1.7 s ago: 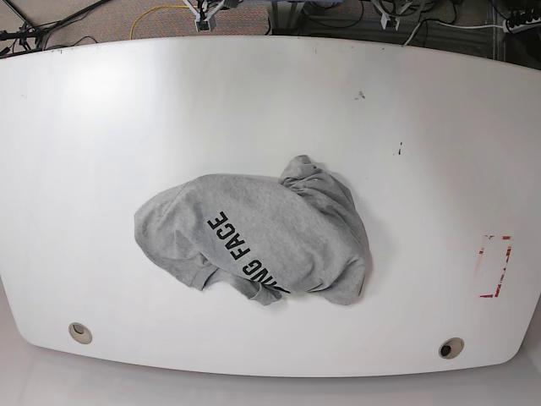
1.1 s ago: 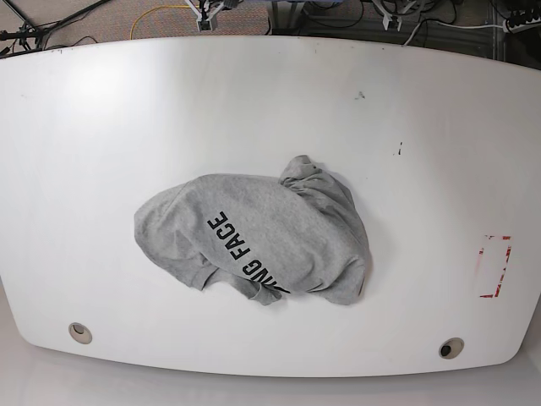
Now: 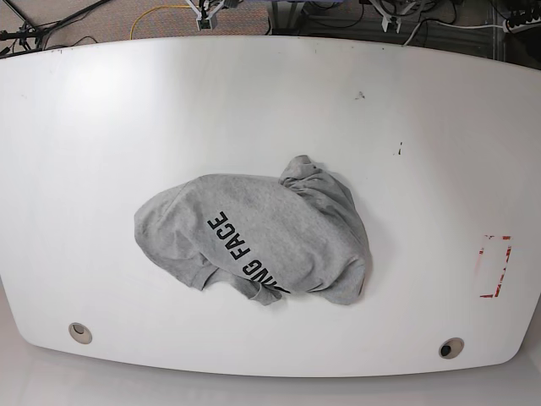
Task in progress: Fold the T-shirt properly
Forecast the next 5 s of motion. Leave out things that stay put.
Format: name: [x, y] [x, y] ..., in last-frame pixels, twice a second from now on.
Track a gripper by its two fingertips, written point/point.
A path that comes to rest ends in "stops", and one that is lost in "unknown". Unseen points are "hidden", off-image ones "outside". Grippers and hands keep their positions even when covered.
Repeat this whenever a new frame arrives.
robot's left gripper: [390, 7]/[368, 5] [390, 9]/[368, 6] [390, 8]/[368, 6] [390, 6]/[368, 3] [390, 7]/[368, 4] [390, 5]/[367, 2] outside [402, 1]/outside outside outside outside
robot's right gripper: [227, 6]/[227, 6] [227, 6]/[227, 6] [227, 5]/[226, 5] [227, 4]/[227, 4] [228, 4]/[227, 4] [227, 2]/[227, 2] outside outside outside outside outside

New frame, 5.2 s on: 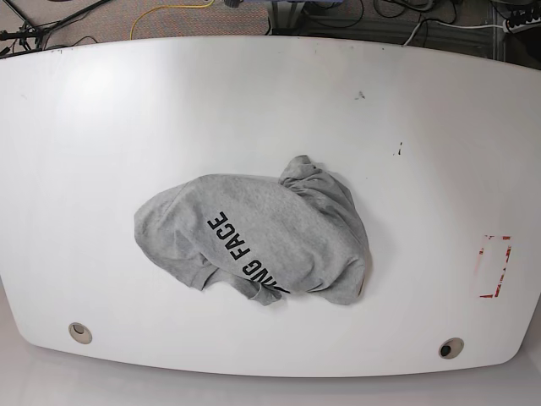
robot's left gripper: outside [435, 4]/outside [434, 6]/[407, 1] [442, 20]/[413, 14] [450, 42]/[419, 36] [466, 58]/[435, 53] [463, 82]/[431, 79] [464, 113]/[432, 111] [465, 124]/[432, 123] [465, 127]/[431, 126] [466, 132]/[432, 131]
robot's right gripper: outside outside outside [191, 13]/[188, 14] [188, 29]/[185, 29] [187, 46]/[185, 47] [188, 70]/[177, 71] [193, 94]/[171, 97] [192, 122]/[168, 125] [193, 142]/[168, 145] [194, 151]/[169, 153]

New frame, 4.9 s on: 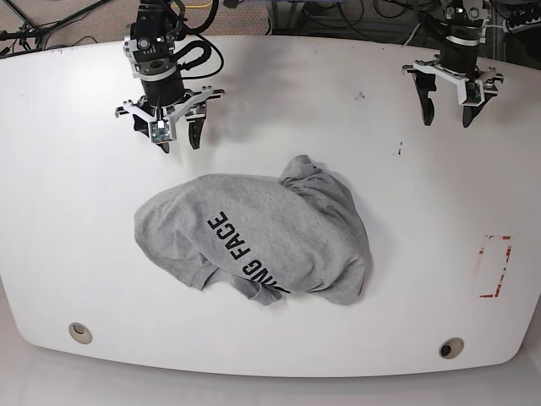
robot's right gripper: [194, 148]/[169, 151] [198, 172]/[173, 175] [198, 212]/[171, 215] [194, 237]/[167, 241] [210, 267]/[184, 271] [257, 286]/[233, 295] [275, 316]/[252, 327] [274, 292]/[252, 303] [252, 264]/[231, 273] [253, 275]/[232, 283] [254, 274]/[233, 283]

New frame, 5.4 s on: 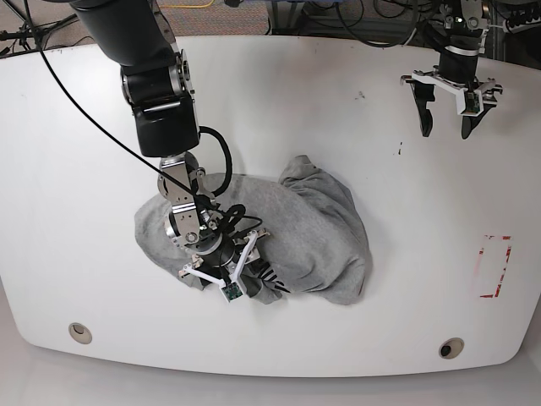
robot's left gripper: [464, 141]/[430, 140] [466, 142]/[432, 140] [466, 142]/[431, 140] [466, 142]/[432, 140] [464, 142]/[430, 140] [444, 153]/[409, 149] [395, 173]/[359, 165] [397, 172]/[366, 164] [394, 172]/[362, 165] [395, 184]/[363, 176] [396, 188]/[363, 181]
robot's right gripper: [254, 274]/[233, 282] [250, 264]/[242, 268] [264, 257]/[252, 264] [248, 275]/[248, 275] [244, 287]/[240, 288] [261, 308]/[258, 309] [242, 344]/[240, 345] [238, 355]/[237, 356] [240, 351]/[239, 352] [251, 323]/[245, 326] [247, 288]/[245, 289]

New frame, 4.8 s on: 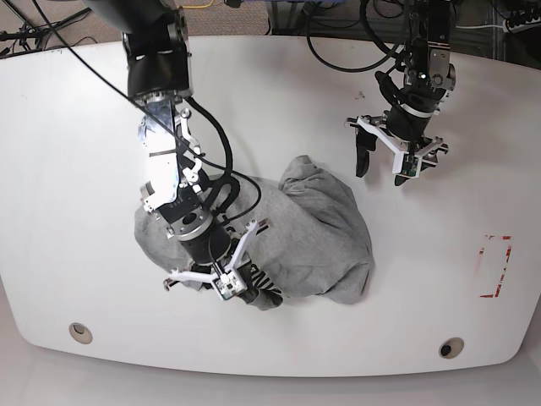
robot's right gripper: [247, 300]/[244, 302] [264, 293]/[256, 298] [282, 304]/[264, 316] [258, 310]/[223, 326] [241, 302]/[206, 314] [261, 288]/[228, 300] [258, 283]/[226, 293] [247, 289]/[222, 297] [241, 282]/[219, 289] [236, 284]/[224, 288] [230, 289]/[229, 290]

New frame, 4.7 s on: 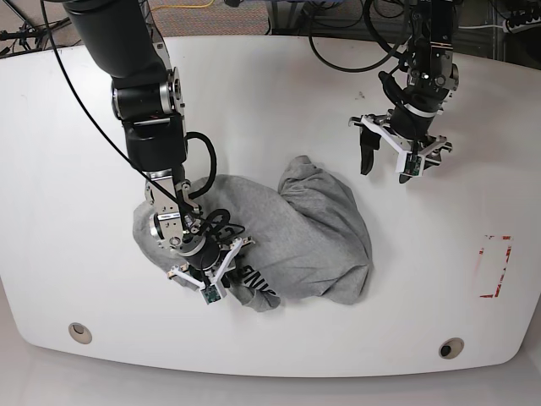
robot's right gripper: [234, 285]/[227, 288] [230, 290]/[228, 290] [218, 301]/[217, 301] [222, 298]/[222, 299] [222, 294]/[222, 295] [227, 292]/[199, 300] [232, 279]/[201, 286] [237, 293]/[206, 301] [233, 290]/[200, 297] [226, 288]/[213, 291] [219, 317]/[218, 317]

